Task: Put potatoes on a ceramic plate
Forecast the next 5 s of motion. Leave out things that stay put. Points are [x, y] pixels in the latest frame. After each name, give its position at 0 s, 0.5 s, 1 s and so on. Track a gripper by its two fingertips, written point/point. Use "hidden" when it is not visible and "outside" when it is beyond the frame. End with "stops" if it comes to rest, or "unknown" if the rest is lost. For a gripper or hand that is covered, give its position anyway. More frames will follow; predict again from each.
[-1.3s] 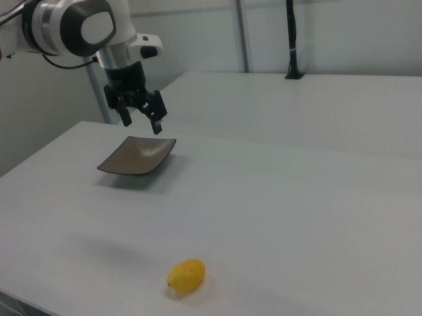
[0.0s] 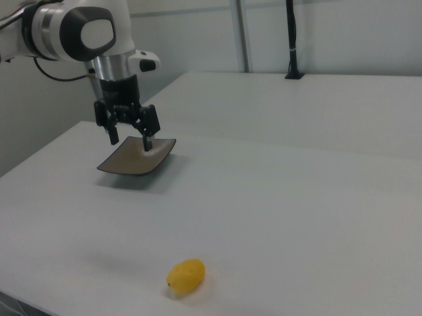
yellow potato: [186, 276] [186, 276] [186, 276] [186, 276] [186, 276] [186, 276] [186, 276] [185, 263] [183, 239] [181, 215] [169, 182]
gripper: [148, 151]/[117, 145] [134, 183]/[100, 178] [135, 215]/[102, 210] [149, 229]/[119, 224] [178, 245]/[149, 235] [191, 262]/[163, 250] [202, 275]/[175, 262] [207, 287]/[179, 273] [203, 288]/[184, 278] [200, 245]/[180, 238] [183, 177]/[163, 171]

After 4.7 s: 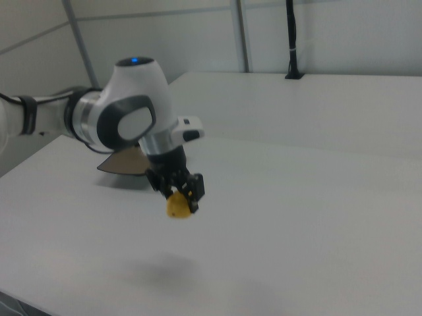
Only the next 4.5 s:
yellow potato: [180, 204] [160, 164] [143, 130] [139, 139] [135, 148] [138, 156] stops
gripper: [195, 213]/[175, 207] [175, 154]/[155, 149] [157, 133]/[138, 129] [150, 131]/[134, 127] [146, 149]/[130, 145] [148, 155]/[126, 150] [148, 138]/[125, 133] [142, 122]/[118, 116] [117, 132]/[92, 123] [138, 131]/[110, 124]

